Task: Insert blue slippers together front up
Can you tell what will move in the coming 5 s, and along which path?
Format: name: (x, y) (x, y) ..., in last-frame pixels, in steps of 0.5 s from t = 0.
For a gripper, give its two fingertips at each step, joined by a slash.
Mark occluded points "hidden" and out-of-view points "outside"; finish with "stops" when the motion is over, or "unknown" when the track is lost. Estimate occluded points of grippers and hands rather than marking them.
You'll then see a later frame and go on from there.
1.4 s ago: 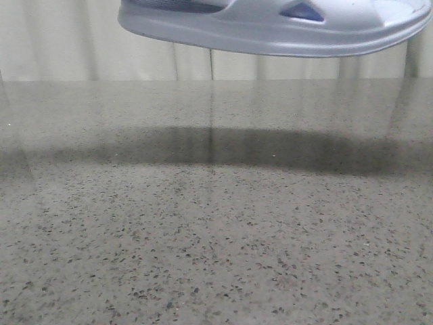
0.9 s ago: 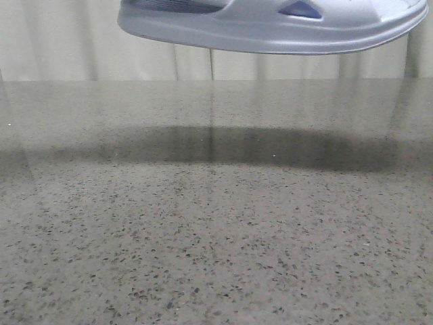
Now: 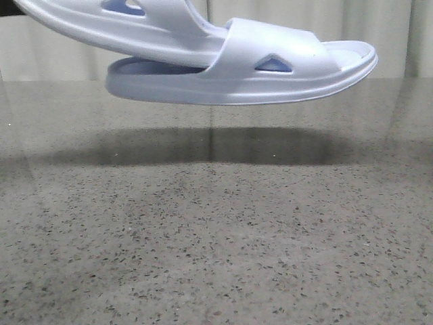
light blue slipper: (247, 70) (229, 135) (221, 141) stops
light blue slipper: (152, 26) (139, 92) (134, 100) (134, 100) (135, 100) (135, 101) (135, 103) stops
left gripper: (50, 0)/(35, 14) (43, 53)/(28, 77) (39, 63)/(26, 86) (39, 63)/(26, 86) (40, 63)/(26, 86) (41, 61)/(27, 86) (41, 59)/(27, 88) outside outside outside outside

